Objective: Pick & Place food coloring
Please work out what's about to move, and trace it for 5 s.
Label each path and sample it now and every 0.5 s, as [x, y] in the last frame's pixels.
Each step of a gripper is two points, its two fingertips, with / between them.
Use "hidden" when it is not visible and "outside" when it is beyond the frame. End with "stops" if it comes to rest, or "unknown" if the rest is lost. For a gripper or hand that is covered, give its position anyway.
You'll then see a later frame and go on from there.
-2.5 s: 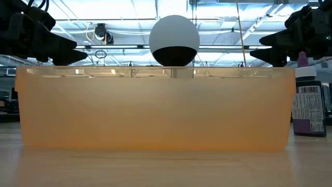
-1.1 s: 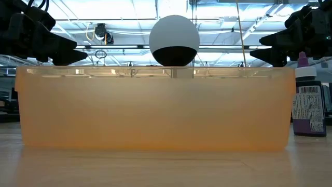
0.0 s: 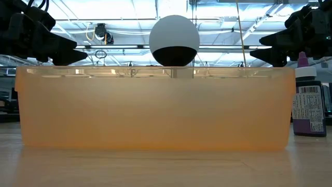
robot's right gripper: [257, 46]/[250, 56] [257, 46]/[250, 56] [258, 34]/[250, 46] [257, 33]/[251, 52] [252, 48]/[250, 63] [251, 49]/[250, 61] [239, 39]/[239, 53] [240, 80]/[245, 85] [260, 113]/[261, 109] [257, 130]/[258, 125] [250, 134]/[253, 130]

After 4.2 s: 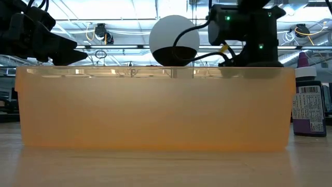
robot's right gripper: [258, 122]/[259, 117] [253, 134]/[255, 129] [252, 134]/[254, 130] [253, 129]/[253, 128] [216, 65]/[217, 65] [197, 84]/[197, 85] [211, 124]/[209, 124] [215, 137]/[213, 136] [212, 131]/[208, 130] [214, 64]/[213, 66] [241, 62]/[243, 60]

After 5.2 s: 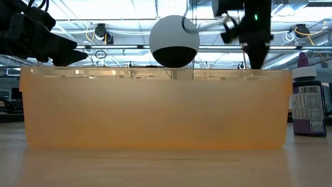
robot's right gripper: [255, 81]/[257, 78] [258, 111]/[261, 110] [259, 123]/[262, 121] [258, 128]/[260, 126] [256, 128]/[259, 126] [249, 122]/[249, 122] [218, 69]/[218, 70] [218, 97]/[215, 97] [222, 127]/[219, 126] [219, 142]/[216, 141] [222, 137]/[215, 136]

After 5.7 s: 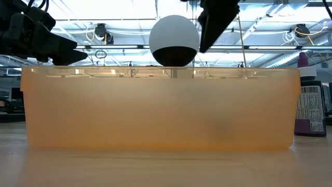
robot's right gripper: [202, 55]/[200, 56] [220, 79]/[223, 77] [226, 106]/[230, 104] [226, 115]/[229, 113] [225, 122]/[228, 120] [224, 127]/[227, 125] [225, 126]/[227, 125] [217, 102]/[218, 102] [197, 56]/[197, 56] [166, 77]/[165, 77] [192, 129]/[191, 128]

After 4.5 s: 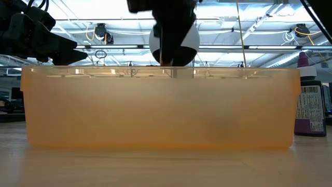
robot's right gripper: [166, 77]/[165, 77] [192, 129]/[191, 128] [191, 139]/[189, 137] [184, 122]/[181, 120] [192, 63]/[192, 62] [211, 91]/[213, 90] [208, 100]/[210, 100] [212, 120]/[213, 118] [214, 126]/[214, 123] [211, 124]/[211, 123] [203, 99]/[203, 98]

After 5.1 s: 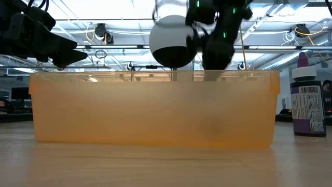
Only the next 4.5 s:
robot's right gripper: [200, 91]/[200, 91] [189, 51]/[188, 52] [226, 77]/[222, 79] [185, 83]/[183, 84] [186, 109]/[184, 109] [197, 125]/[195, 124] [197, 130]/[193, 129] [196, 125]/[190, 124] [188, 77]/[185, 77] [193, 81]/[194, 80]

